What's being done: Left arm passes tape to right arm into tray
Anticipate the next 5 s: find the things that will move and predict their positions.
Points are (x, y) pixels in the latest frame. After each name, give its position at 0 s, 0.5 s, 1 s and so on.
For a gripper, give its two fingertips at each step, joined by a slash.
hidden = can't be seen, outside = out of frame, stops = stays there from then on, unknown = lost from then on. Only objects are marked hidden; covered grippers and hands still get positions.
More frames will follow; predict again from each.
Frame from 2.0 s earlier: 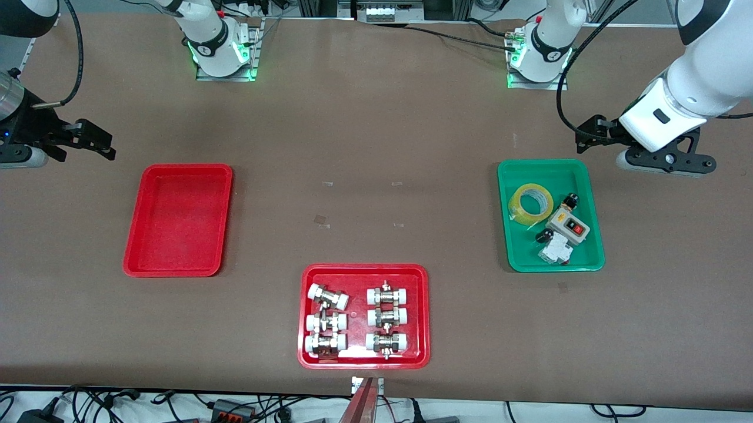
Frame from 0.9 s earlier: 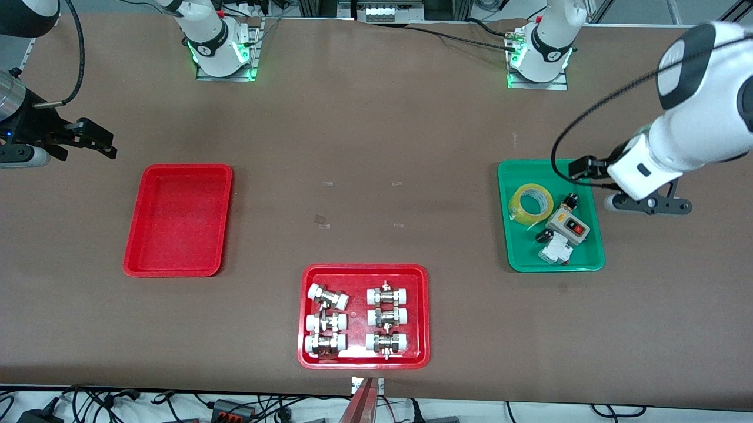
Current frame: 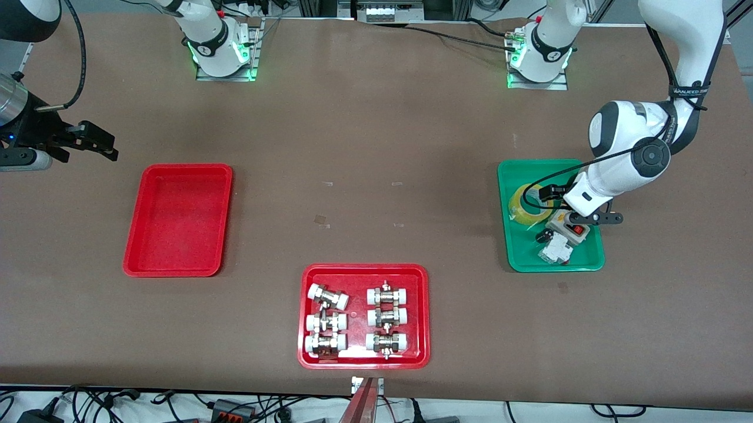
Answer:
yellow tape roll: (531, 204) (531, 204) (531, 204) (531, 204) (531, 204) (531, 204) (532, 206) (537, 209) (547, 204) (542, 191) (485, 185)
robot's left gripper: (543, 200)/(574, 200) (539, 205)/(570, 203) (537, 208)/(567, 205) (538, 208)/(564, 205) (538, 209)/(563, 203) (537, 209)/(559, 200) (542, 206)/(551, 203) (547, 206)/(553, 204) (558, 201)/(566, 199) (575, 183)/(583, 181) (565, 156)/(574, 156)

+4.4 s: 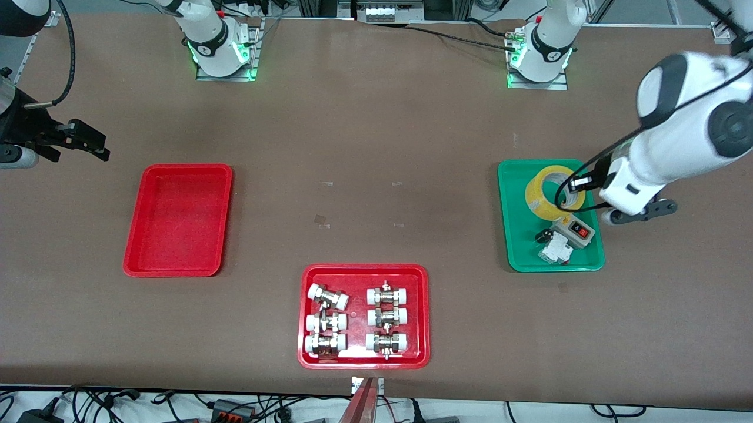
yellow tape roll: (554, 193) (498, 186) (441, 180) (386, 178) (342, 191) (319, 199) (316, 201) (312, 204) (307, 208) stops
robot's left gripper: (570, 189)/(578, 188) (576, 157)/(586, 156) (494, 154)/(503, 155) (399, 177)/(407, 177) (355, 188)/(362, 187) (330, 193)/(337, 191) (327, 197)/(334, 195) (326, 198)/(333, 196) (320, 203)/(327, 201) stops
robot's right gripper: (60, 157)/(105, 157) (62, 155)/(107, 155) (64, 155)/(109, 154) (106, 166)/(146, 163) (186, 184)/(218, 177) (258, 198)/(283, 192) (268, 207)/(290, 199) (273, 210)/(294, 199) (275, 210)/(297, 198) (283, 209)/(298, 200) (285, 209)/(297, 201)

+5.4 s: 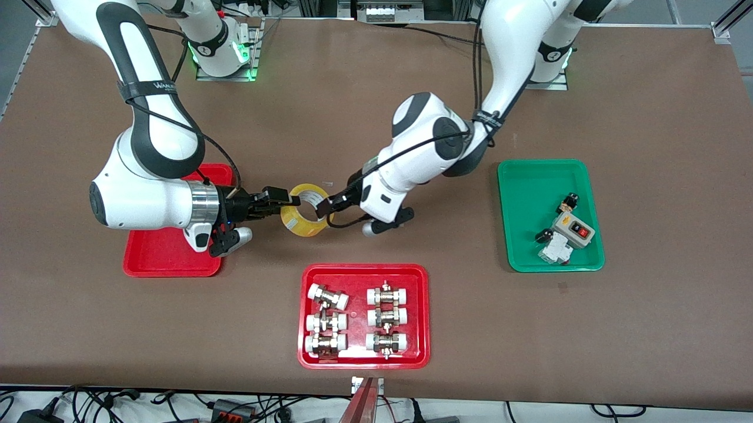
yellow tape roll: (307, 210) (307, 210) (247, 223) (196, 224) (178, 215) (183, 215) (181, 218) stops
robot's left gripper: (317, 214)/(336, 207) (361, 214)/(394, 208) (473, 181)/(513, 178) (564, 167)/(609, 169) (584, 167)/(629, 165) (605, 163)/(652, 161) stops
robot's right gripper: (285, 209)/(297, 201) (285, 210)/(297, 202) (238, 227)/(248, 224) (165, 215)/(172, 216) (160, 209)/(167, 208) (167, 210)/(173, 209) (162, 212)/(173, 208) (156, 218)/(175, 210) (140, 220)/(165, 209) (114, 217)/(150, 212) (57, 203)/(103, 201)

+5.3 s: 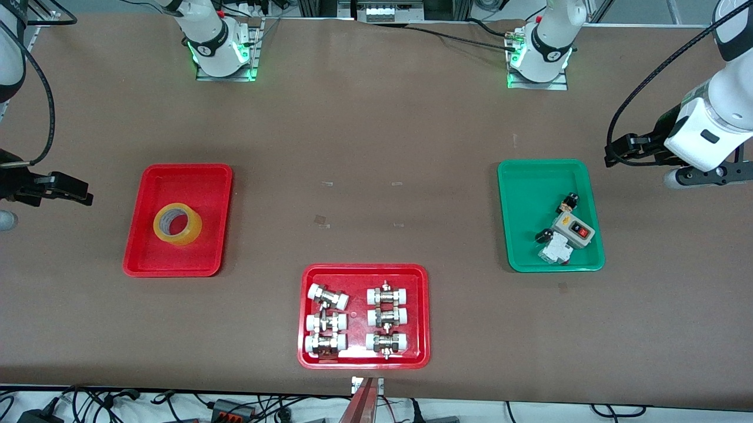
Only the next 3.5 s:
robot's right gripper: (41, 201)/(89, 200) (27, 196)/(77, 197) (47, 178)/(93, 178) (46, 165)/(92, 166) (50, 164)/(96, 165) (50, 164)/(96, 165) (51, 161)/(97, 162) (53, 158)/(99, 158)

